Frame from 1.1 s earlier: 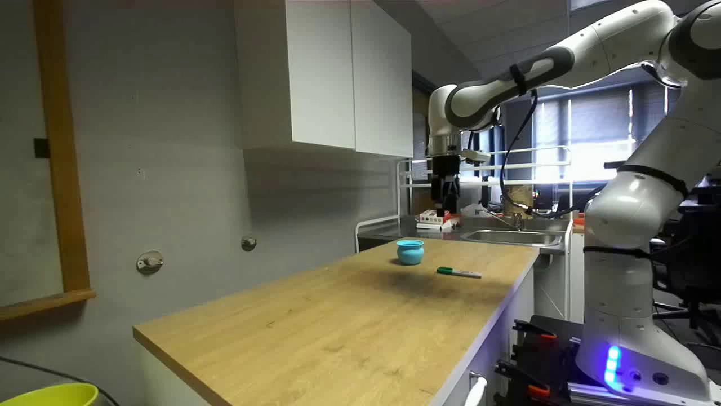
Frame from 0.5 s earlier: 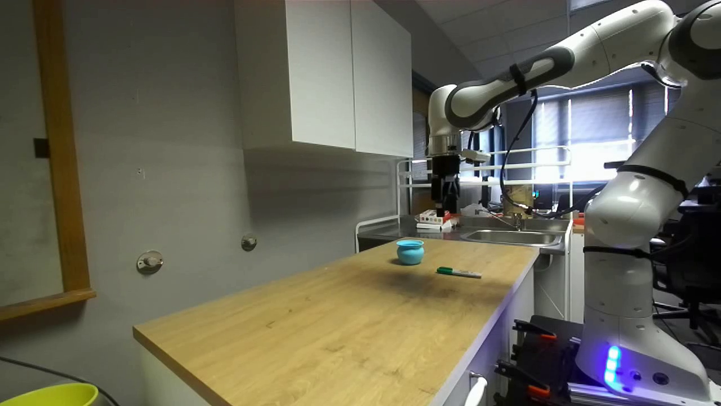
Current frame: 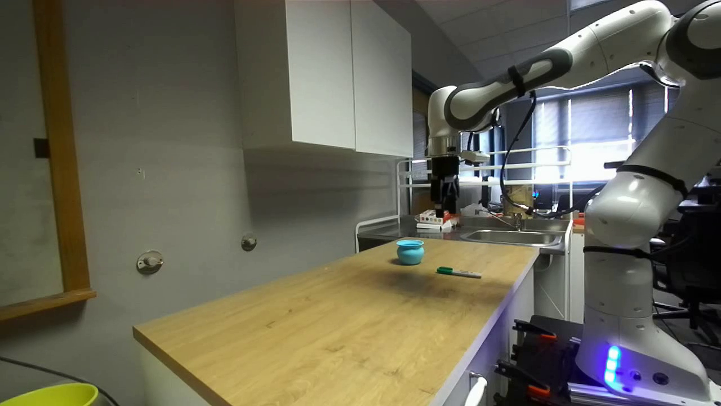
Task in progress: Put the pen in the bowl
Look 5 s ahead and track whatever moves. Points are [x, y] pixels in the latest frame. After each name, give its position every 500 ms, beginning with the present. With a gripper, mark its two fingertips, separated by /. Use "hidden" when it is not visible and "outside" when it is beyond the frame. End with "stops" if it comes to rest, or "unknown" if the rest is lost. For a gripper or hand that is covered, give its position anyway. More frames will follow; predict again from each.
green-capped pen: [458, 273] [458, 273] [458, 273] [458, 273] [458, 273] [459, 273] [460, 273] [458, 265] [450, 247] [435, 224] [416, 215]
gripper: [451, 213]/[440, 217] [453, 217]/[440, 221] [457, 229]/[444, 233] [458, 247]/[448, 253] [456, 260]/[448, 266] [455, 266]/[447, 273] [453, 270]/[450, 273] [452, 267]/[450, 269] [444, 245]/[442, 246] [428, 220]/[425, 222] [410, 209]/[406, 210]

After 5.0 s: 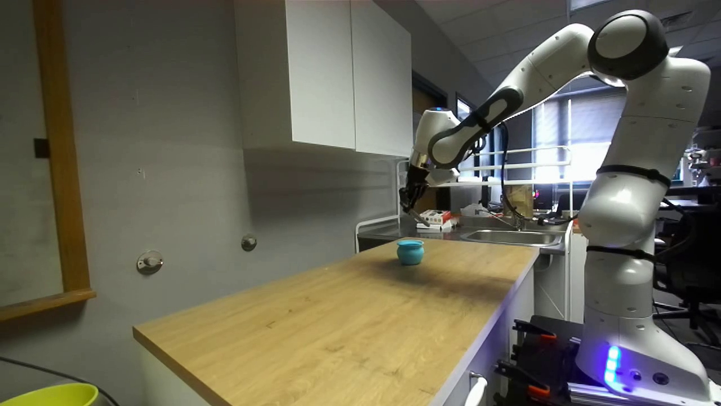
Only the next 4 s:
green-capped pen: [416, 215] [409, 222] [403, 228] [398, 234] [399, 236] [401, 239] [402, 241] [404, 243] [406, 246]
gripper: [410, 209]/[406, 210] [399, 212]/[395, 214] [394, 220]/[389, 222] [394, 226]/[390, 228] [396, 226]/[391, 228] [397, 228]/[392, 229] [398, 227]/[392, 229] [409, 218]/[393, 223] [419, 218]/[400, 222]

